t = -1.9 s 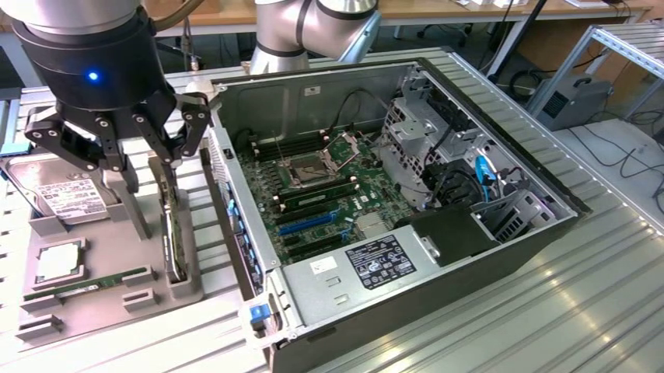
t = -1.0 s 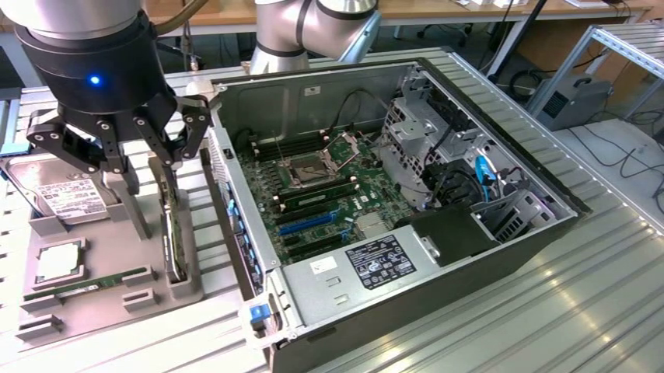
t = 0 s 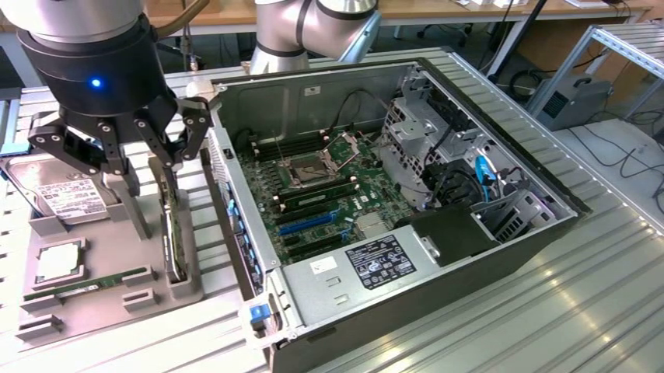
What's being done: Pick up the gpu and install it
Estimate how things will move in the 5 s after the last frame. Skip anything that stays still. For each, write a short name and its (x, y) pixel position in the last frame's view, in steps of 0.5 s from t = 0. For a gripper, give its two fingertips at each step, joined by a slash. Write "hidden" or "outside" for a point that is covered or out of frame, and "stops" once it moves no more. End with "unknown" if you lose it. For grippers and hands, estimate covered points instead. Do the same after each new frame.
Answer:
gripper: (241, 164)/(211, 167) (241, 165)/(211, 167) (241, 166)/(211, 168) (241, 166)/(212, 169) (241, 167)/(212, 169) (241, 168)/(212, 170) (241, 169)/(212, 171) (241, 170)/(212, 172) (242, 174)/(213, 176) (242, 177)/(214, 179) (242, 181)/(214, 183)

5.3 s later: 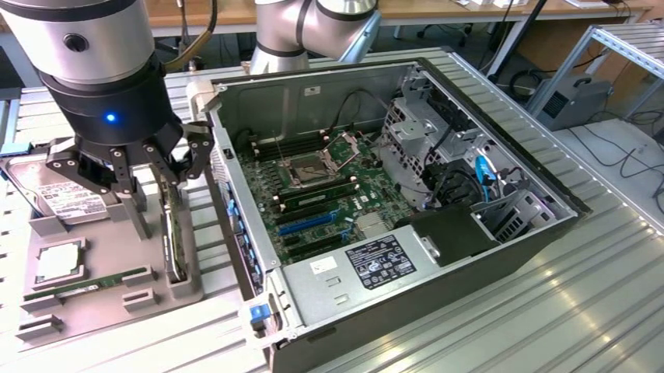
gripper: (242, 181)/(214, 183) (243, 183)/(215, 185) (243, 187)/(215, 189) (243, 187)/(215, 189) (243, 188)/(216, 190) (243, 189)/(216, 191) (243, 189)/(216, 192) (243, 190)/(216, 192) (243, 191)/(216, 193) (244, 196)/(217, 199) (244, 197)/(217, 199)

